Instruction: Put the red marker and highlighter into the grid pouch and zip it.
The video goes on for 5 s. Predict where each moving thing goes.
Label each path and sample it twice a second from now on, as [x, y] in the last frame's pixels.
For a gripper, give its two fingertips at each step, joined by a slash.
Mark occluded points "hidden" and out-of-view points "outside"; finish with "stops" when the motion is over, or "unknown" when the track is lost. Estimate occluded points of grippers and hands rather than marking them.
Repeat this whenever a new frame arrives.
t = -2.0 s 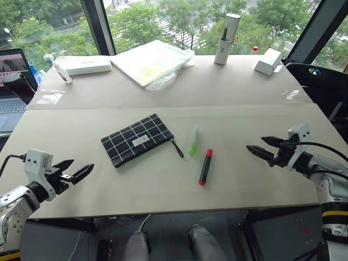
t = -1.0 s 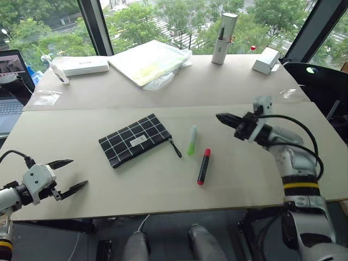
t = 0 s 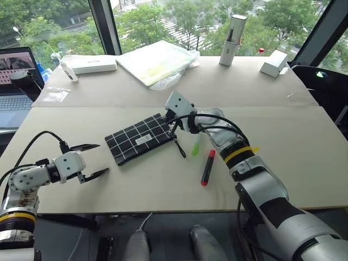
black grid pouch: [141, 139] [141, 139] [142, 139] [143, 139] [144, 139] [146, 138] [144, 134] [141, 126] [144, 126] [146, 126] [148, 124]
left gripper: [101, 145]/[109, 168] [103, 146]/[112, 168] [113, 142]/[121, 164] [123, 138]/[131, 159] [136, 139]/[141, 154] [144, 146]/[145, 148] [141, 144]/[142, 146] [133, 132]/[135, 135] [136, 132]/[138, 135] [139, 132]/[140, 135] [140, 130]/[141, 133]
right gripper: [162, 117]/[161, 119] [163, 139]/[162, 141] [163, 140]/[162, 142] [164, 140]/[163, 142] [164, 140]/[163, 142] [166, 139]/[165, 141] [176, 101]/[166, 110] [188, 113]/[178, 123] [181, 118]/[175, 124] [174, 122]/[171, 125] [153, 129]/[152, 131]

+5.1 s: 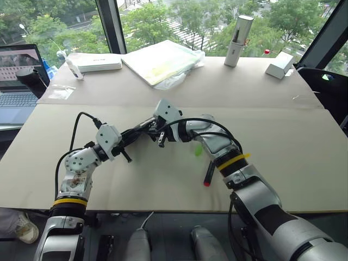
black grid pouch: [148, 124] [150, 125] [152, 126] [152, 126] [153, 126] [153, 126] [152, 127] [151, 127] [154, 127] stops
red and black marker: [211, 168] [211, 168] [211, 168] [213, 169] [213, 169] [214, 169] [225, 166] [234, 147] [201, 129] [188, 118] [191, 118]
left gripper: [140, 130]/[141, 133] [141, 127]/[142, 130] [143, 130]/[145, 133] [145, 132]/[147, 134] [146, 131]/[148, 134] [147, 131]/[148, 134] [144, 131]/[146, 134] [143, 130]/[145, 133] [145, 130]/[147, 133] stops
right gripper: [148, 130]/[147, 133] [142, 129]/[136, 143] [175, 144]/[172, 162] [220, 131]/[203, 135] [219, 154]/[204, 157] [217, 169]/[207, 171] [225, 162]/[222, 164] [235, 144]/[232, 146] [199, 125]/[197, 130] [187, 115]/[186, 121] [189, 115]/[188, 120]

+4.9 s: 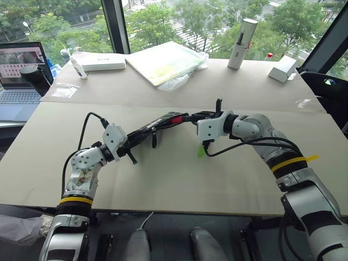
black grid pouch: [156, 127] [156, 128] [158, 128] [158, 128] [159, 129] [159, 129] [158, 128] [159, 129] [160, 129] [163, 130] [167, 130]
green highlighter: [203, 143] [202, 143] [202, 143] [203, 144] [203, 143] [204, 143] [204, 142] [216, 110] [203, 121] [192, 126] [185, 127]
left gripper: [146, 130]/[148, 133] [147, 131]/[149, 133] [148, 131]/[150, 134] [149, 131]/[151, 134] [150, 132]/[151, 134] [150, 132]/[152, 134] [150, 132]/[152, 135] [151, 133]/[152, 135] [151, 133]/[152, 135] [154, 134]/[155, 136] [158, 134]/[160, 137]
right gripper: [190, 115]/[189, 120] [188, 107]/[185, 117] [186, 96]/[182, 112] [199, 97]/[191, 113] [207, 132]/[197, 145] [200, 132]/[195, 144] [200, 136]/[197, 141] [215, 106]/[211, 110] [199, 116]/[198, 123] [188, 122]/[187, 129] [182, 123]/[182, 130]

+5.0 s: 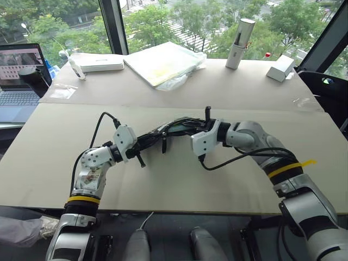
black grid pouch: [167, 130] [164, 132] [168, 135] [168, 132] [169, 130] [171, 135] [172, 135] [172, 135] [173, 135] [181, 137] [190, 140]
left gripper: [158, 134]/[160, 137] [155, 134]/[157, 137] [160, 140]/[161, 142] [160, 137]/[161, 140] [160, 135]/[161, 138] [161, 135]/[162, 138] [162, 135]/[163, 138] [162, 135]/[163, 138] [163, 138]/[164, 140] [171, 138]/[171, 142] [181, 138]/[181, 144]
right gripper: [182, 123]/[182, 130] [176, 126]/[175, 134] [171, 133]/[170, 140] [174, 123]/[173, 135] [182, 121]/[180, 137] [179, 154]/[172, 165] [169, 140]/[160, 149] [169, 143]/[167, 146] [214, 135]/[213, 138] [222, 142]/[219, 147] [233, 151]/[227, 159]

